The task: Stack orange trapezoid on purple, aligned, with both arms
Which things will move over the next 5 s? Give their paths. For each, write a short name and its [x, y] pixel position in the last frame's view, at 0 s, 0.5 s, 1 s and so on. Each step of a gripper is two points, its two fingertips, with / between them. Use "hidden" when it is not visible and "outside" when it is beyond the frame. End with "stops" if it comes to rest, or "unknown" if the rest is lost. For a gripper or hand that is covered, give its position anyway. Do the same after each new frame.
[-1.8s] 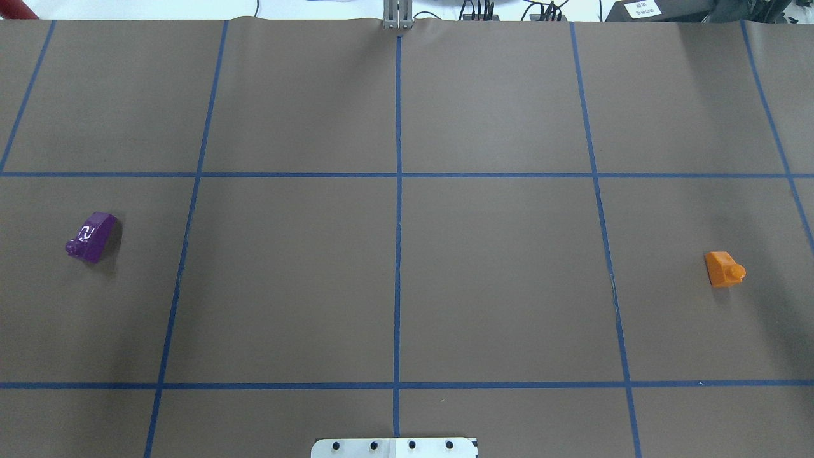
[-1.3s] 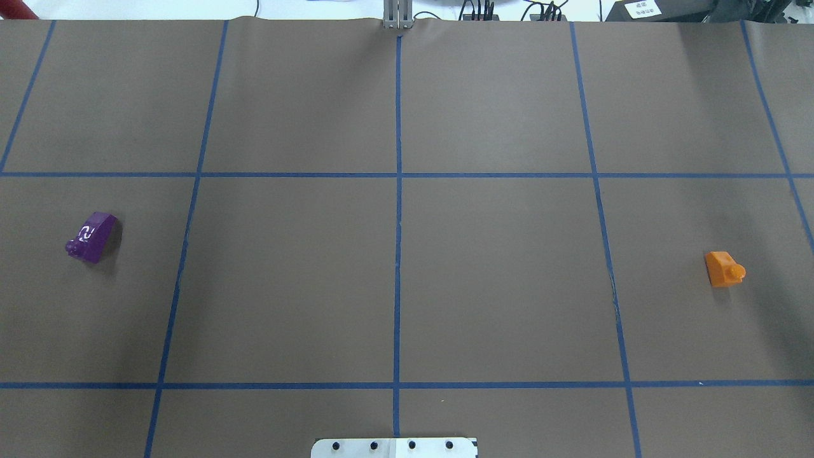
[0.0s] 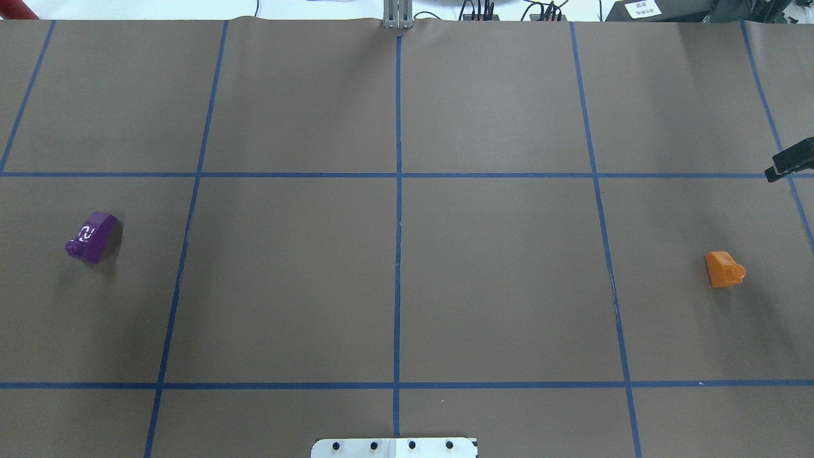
purple trapezoid block: [93, 237] [93, 237] [93, 237] [93, 237] [93, 237] [93, 233] [127, 216] [249, 222] [361, 234] [390, 247] [395, 254]
robot's left gripper: outside outside/[20, 222] [29, 241]/[73, 249] [54, 241]/[95, 250] [70, 240]/[103, 248] [79, 240]/[95, 244] [94, 224]/[112, 228] [239, 228]/[258, 228] [360, 240]/[378, 239] [385, 254]/[403, 254] [388, 260]/[405, 260]

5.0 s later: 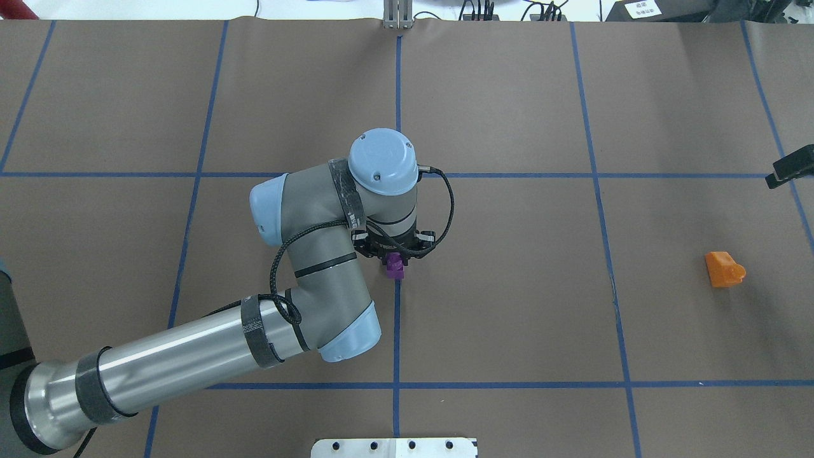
orange trapezoid block: [724, 268] [724, 268] [724, 268] [724, 268] [724, 268] [724, 268] [724, 268] [723, 268] [693, 242] [663, 215] [596, 209]
robot's left gripper: [388, 260]/[405, 260] [387, 262]/[405, 262] [380, 261]/[419, 264] [357, 237]/[406, 239] [210, 208]/[260, 221] [100, 180]/[147, 199] [93, 178]/[140, 199] [95, 179]/[142, 199] [94, 180]/[141, 200] [58, 177]/[105, 200] outside/[16, 188]
robot's right gripper: [770, 183]/outside [770, 183]/outside [770, 184]/outside [759, 188]/[806, 181] [735, 207]/[781, 202] [722, 244]/[768, 243] [705, 267]/[751, 265] [711, 273]/[740, 271] [708, 270]/[725, 269] [670, 232]/[686, 232] [588, 201]/[607, 203]

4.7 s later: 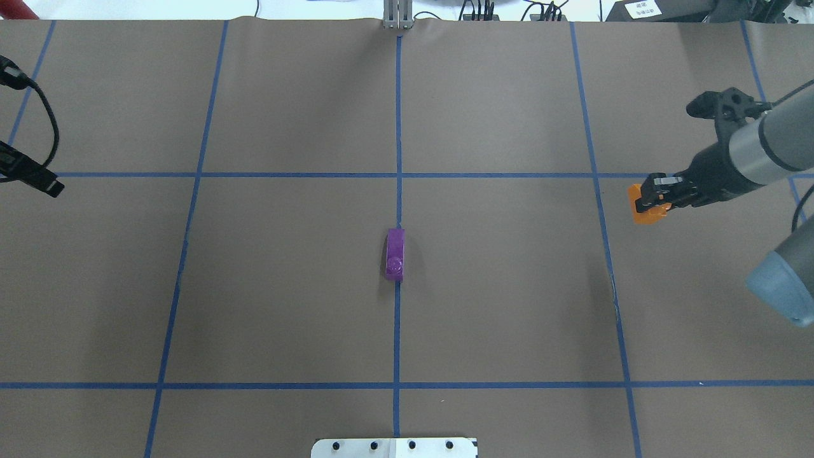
orange trapezoid block: [649, 202] [546, 215] [443, 229] [412, 235] [403, 239] [397, 243] [397, 247] [397, 250] [398, 252] [399, 253] [401, 258]
robot's left gripper: [15, 168]/[60, 192] outside outside outside outside stops
robot's right gripper: [639, 210]/[656, 211] [531, 208]/[550, 210] [425, 230]/[445, 232] [393, 232]/[412, 234] [388, 240]/[406, 241] [389, 245]/[407, 247] [388, 251]/[407, 252] [389, 255]/[407, 256] [389, 256]/[407, 257] [389, 256]/[407, 257] [390, 262]/[408, 263]

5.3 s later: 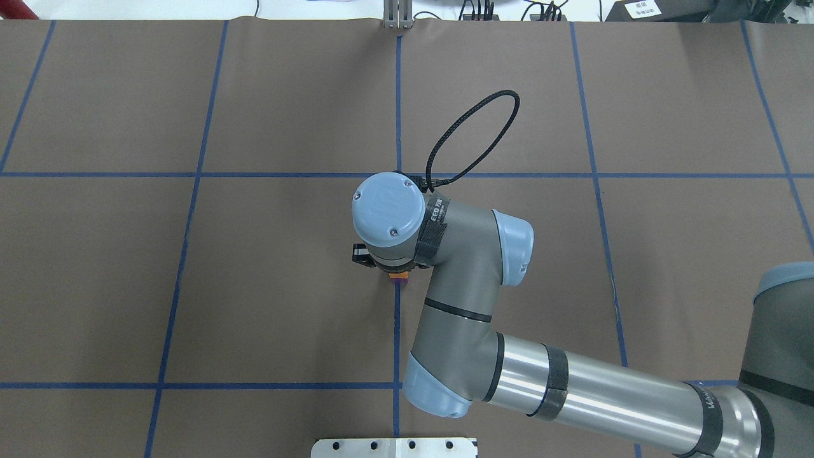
robot's right gripper: [390, 266]/[408, 267] [385, 267]/[416, 267] [378, 247]/[427, 249] [437, 194]/[488, 198] [605, 166]/[655, 158] [757, 155]/[804, 141] outside outside outside outside outside

